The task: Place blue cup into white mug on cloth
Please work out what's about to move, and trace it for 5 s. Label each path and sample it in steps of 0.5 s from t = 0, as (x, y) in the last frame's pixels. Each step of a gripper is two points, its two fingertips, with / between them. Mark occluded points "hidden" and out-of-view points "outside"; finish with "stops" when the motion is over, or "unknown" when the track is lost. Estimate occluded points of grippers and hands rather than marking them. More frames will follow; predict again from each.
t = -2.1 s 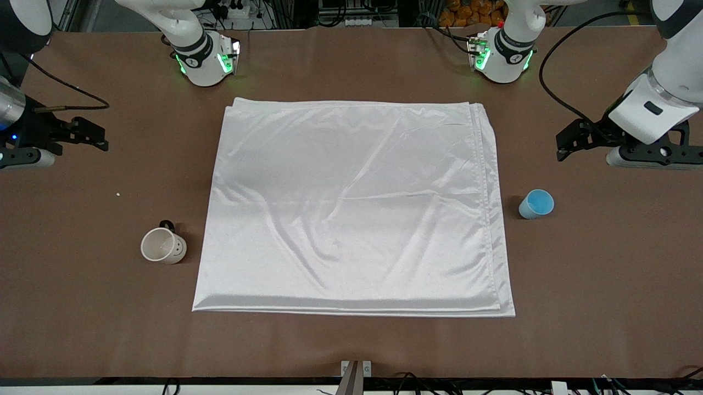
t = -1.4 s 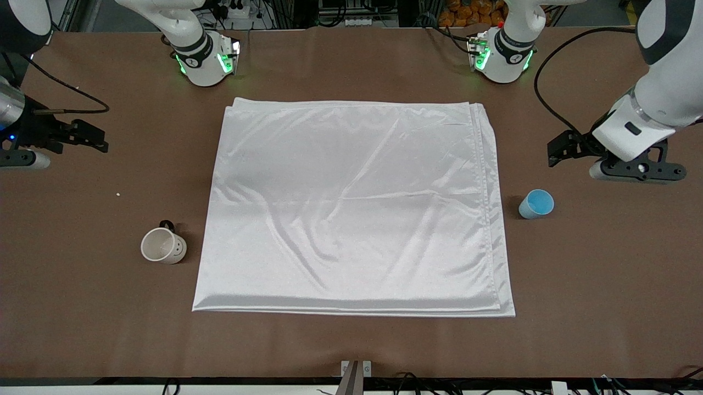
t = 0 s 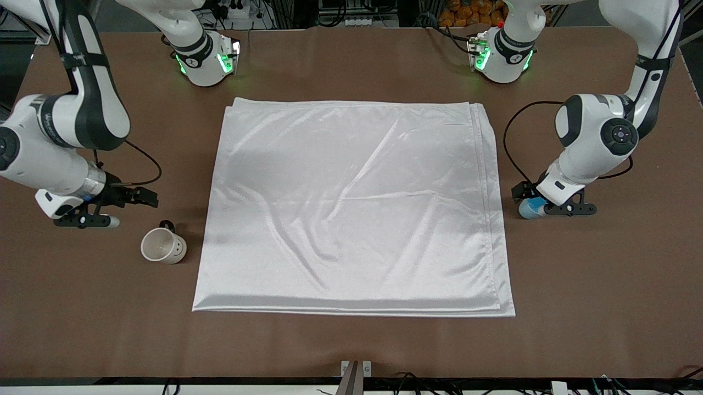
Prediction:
white mug: (164, 245) (164, 245) (164, 245) (164, 245) (163, 249) (167, 253) (198, 247) (254, 236) (309, 226) (335, 223) (340, 226)
blue cup: (536, 204) (536, 204) (536, 204) (536, 205) (540, 208) (554, 212) (575, 212) (578, 207) (581, 202) (578, 200) (572, 202)
robot's left gripper: (516, 201)/(546, 201) (509, 205)/(537, 205) (509, 207)/(527, 207) (521, 209)/(522, 209) (524, 212)/(526, 212) (541, 216)/(543, 216) (567, 211)/(568, 211) (576, 198)/(578, 198) (570, 197)/(571, 197) (565, 197)/(567, 198) (562, 198)/(564, 198)
robot's right gripper: (124, 203)/(155, 204) (139, 218)/(167, 219) (147, 224)/(173, 224) (153, 228)/(175, 228) (162, 230)/(167, 230) (158, 233)/(164, 233) (197, 225)/(203, 225) (265, 208)/(271, 207) (321, 198)/(327, 198) (336, 200)/(342, 200) (333, 205)/(350, 206)

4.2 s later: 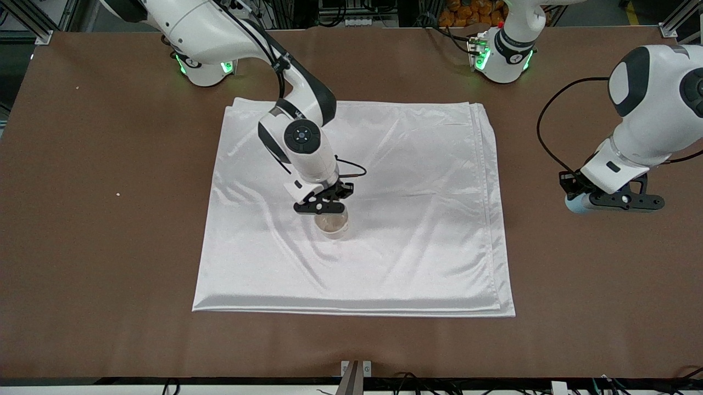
blue cup: (582, 200) (576, 201) (562, 203) (523, 207) hidden (373, 205) (357, 211) (344, 218) (342, 222) stops
robot's left gripper: (569, 197)/(571, 197) (565, 198)/(566, 198) (552, 199)/(554, 199) (492, 205)/(494, 205) (429, 201)/(431, 202) (370, 202)/(372, 202) (343, 213)/(344, 213) (336, 219)/(337, 219) (331, 220)/(332, 220) (328, 222)/(335, 222) (328, 216)/(351, 215)
robot's right gripper: (330, 199)/(336, 199) (339, 201)/(345, 201) (324, 209)/(350, 210) (270, 191)/(307, 193) (197, 178)/(238, 178) (125, 162)/(169, 164) (65, 165)/(110, 163) (53, 165)/(99, 161) stops

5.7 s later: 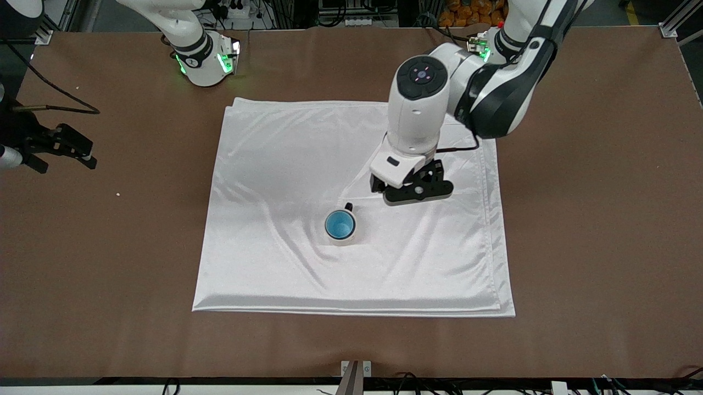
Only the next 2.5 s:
robot's left gripper: (385, 195)/(423, 190) (448, 168)/(489, 166) (485, 156)/(527, 156) (516, 155)/(561, 154) (525, 153)/(569, 154) (524, 152)/(569, 154)
robot's right gripper: (49, 169)/(93, 166) (54, 168)/(99, 163) (61, 157)/(104, 152) (58, 147)/(103, 140) stops

